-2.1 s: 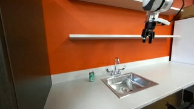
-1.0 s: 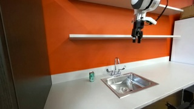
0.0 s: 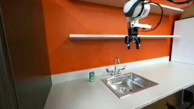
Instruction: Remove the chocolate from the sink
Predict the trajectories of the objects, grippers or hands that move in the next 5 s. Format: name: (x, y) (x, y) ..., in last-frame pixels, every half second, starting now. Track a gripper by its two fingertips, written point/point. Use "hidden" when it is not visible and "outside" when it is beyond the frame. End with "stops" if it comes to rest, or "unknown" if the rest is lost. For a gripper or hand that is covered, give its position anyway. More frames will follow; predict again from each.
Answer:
gripper: (137, 49)/(130, 49) (136, 53)/(128, 53) (135, 58)/(127, 58) (133, 63)/(125, 64) (134, 69)/(125, 70) (134, 73)/(126, 74) (135, 77)/(126, 78) (134, 80)/(126, 81) (133, 82)/(125, 83) (133, 85)/(125, 86) (134, 86)/(126, 87)

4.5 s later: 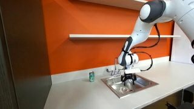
gripper: (133, 84)/(125, 86) (134, 86)/(126, 88) (134, 86)/(126, 87) (133, 86)/(125, 87) (131, 88)/(123, 89) (131, 90)/(123, 91) (131, 90)/(123, 91) (131, 90)/(123, 92) (131, 91)/(123, 91) (132, 92)/(123, 91) (132, 92)/(123, 92)

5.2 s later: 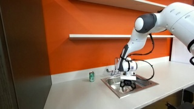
purple chocolate bar: (129, 92) (129, 92) (129, 92) (129, 92) (129, 92) (129, 92) (129, 92) (129, 92) (129, 92) (128, 89) (128, 86)
gripper: (133, 92)/(124, 92) (134, 93)/(125, 92) (134, 93)/(125, 91) (134, 93)/(125, 91) (135, 94)/(126, 92) (134, 94)/(126, 92) (134, 95)/(127, 94) (131, 94)/(128, 94) (131, 94)/(128, 93) (130, 91)/(128, 90) (130, 87)/(127, 86)

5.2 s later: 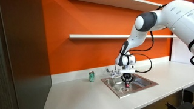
purple chocolate bar: (127, 85) (126, 83) (123, 81) (118, 78) (113, 78) (110, 81) (108, 85) (106, 88) (105, 90) (105, 91) (105, 92)
gripper: (129, 85)/(126, 85) (127, 83)/(124, 83) (124, 81)/(122, 81) (119, 78)/(118, 79) (113, 78)/(112, 79) (110, 80)/(109, 82) (108, 84)/(107, 86) (107, 87)/(106, 89) (106, 89)/(105, 91) (105, 91)/(104, 92) (106, 89)/(104, 93)

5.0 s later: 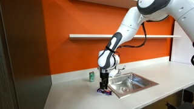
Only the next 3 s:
gripper: (106, 89)/(104, 93) (108, 84)/(104, 89) (113, 82)/(109, 86) (123, 83)/(118, 87) (131, 85)/(124, 88) (135, 84)/(128, 87) (135, 84)/(128, 87)

